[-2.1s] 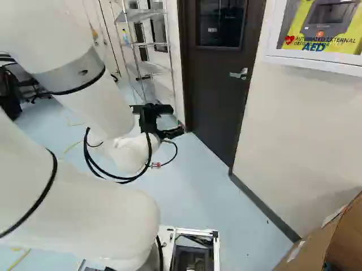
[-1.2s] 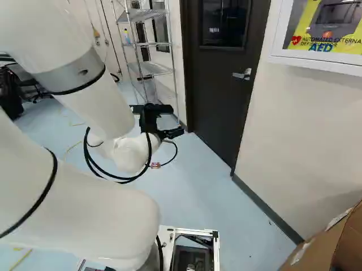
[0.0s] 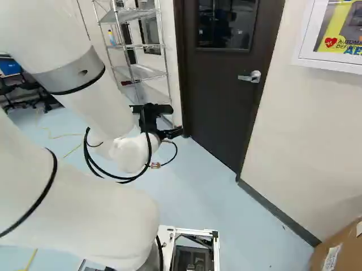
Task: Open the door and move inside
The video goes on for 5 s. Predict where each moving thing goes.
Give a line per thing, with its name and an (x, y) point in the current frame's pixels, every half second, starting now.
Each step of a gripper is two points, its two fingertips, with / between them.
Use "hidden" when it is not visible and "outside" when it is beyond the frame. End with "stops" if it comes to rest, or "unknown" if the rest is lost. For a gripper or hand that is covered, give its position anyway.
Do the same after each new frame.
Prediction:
dark door with window and silver lever handle: (221, 76) (206, 78) (190, 80) (171, 83) (150, 87) (128, 90) (125, 92) (122, 94) stops
black two-finger gripper: (154, 124)/(181, 127) (154, 124)/(181, 127) (154, 124)/(181, 127) (154, 124)/(181, 127) (154, 124)/(181, 127) (154, 124)/(181, 127) (154, 124)/(181, 127) (154, 124)/(181, 127) (154, 123)/(181, 126) (154, 117)/(181, 120) (154, 111)/(181, 113)

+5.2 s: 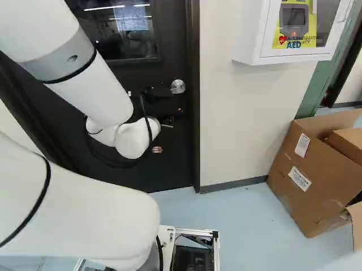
black two-finger gripper: (154, 108)/(180, 110) (152, 100)/(178, 100) (150, 92)/(175, 90) (148, 86)/(172, 82) (147, 84)/(170, 79) (148, 86)/(170, 82) (148, 89)/(170, 85) (149, 93)/(170, 89) (151, 97)/(172, 95) (153, 102)/(173, 100) (154, 103)/(174, 103)

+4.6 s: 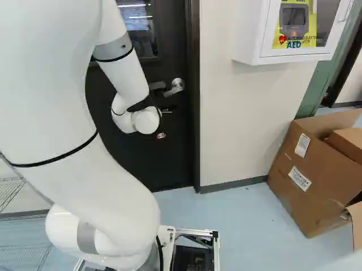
black two-finger gripper: (153, 103)/(174, 102) (154, 104)/(174, 103) (155, 103)/(175, 102) (156, 101)/(175, 100) (158, 100)/(176, 99) (158, 98)/(176, 97) (159, 96)/(176, 95) (159, 94)/(175, 94) (160, 92)/(175, 91) stops

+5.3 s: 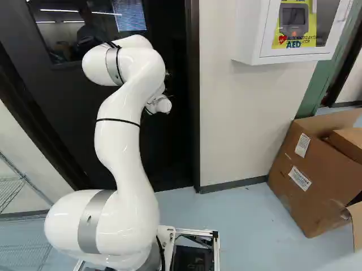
black two-finger gripper: (161, 90)/(174, 90) (160, 90)/(173, 90) (158, 91)/(171, 90) (154, 92)/(168, 91) (151, 94)/(167, 94) (149, 96)/(167, 98) (149, 100)/(168, 102) (149, 103)/(169, 106) (149, 107)/(171, 110) (150, 111)/(173, 115) (151, 116)/(175, 121)

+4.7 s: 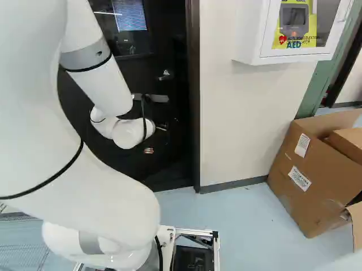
dark door with window and silver lever handle: (115, 89) (115, 89) (115, 89) (115, 89) (115, 91) (114, 93) (109, 97) (105, 101) (107, 104) stops

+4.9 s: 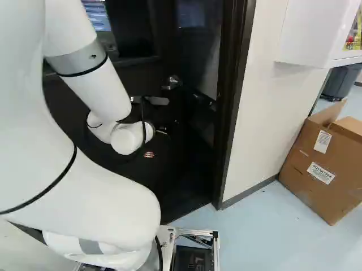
dark door with window and silver lever handle: (108, 104) (108, 104) (108, 104) (108, 104) (107, 104) (105, 103) (102, 102) (99, 101) (95, 100) (91, 99) (88, 98)
black two-finger gripper: (151, 116)/(176, 121) (150, 114)/(174, 118) (149, 111)/(172, 114) (147, 109)/(169, 112) (144, 108)/(166, 110) (141, 107)/(162, 109) (136, 106)/(157, 107) (130, 106)/(150, 106) (124, 106)/(143, 105) (118, 106)/(137, 104) (112, 106)/(131, 103)

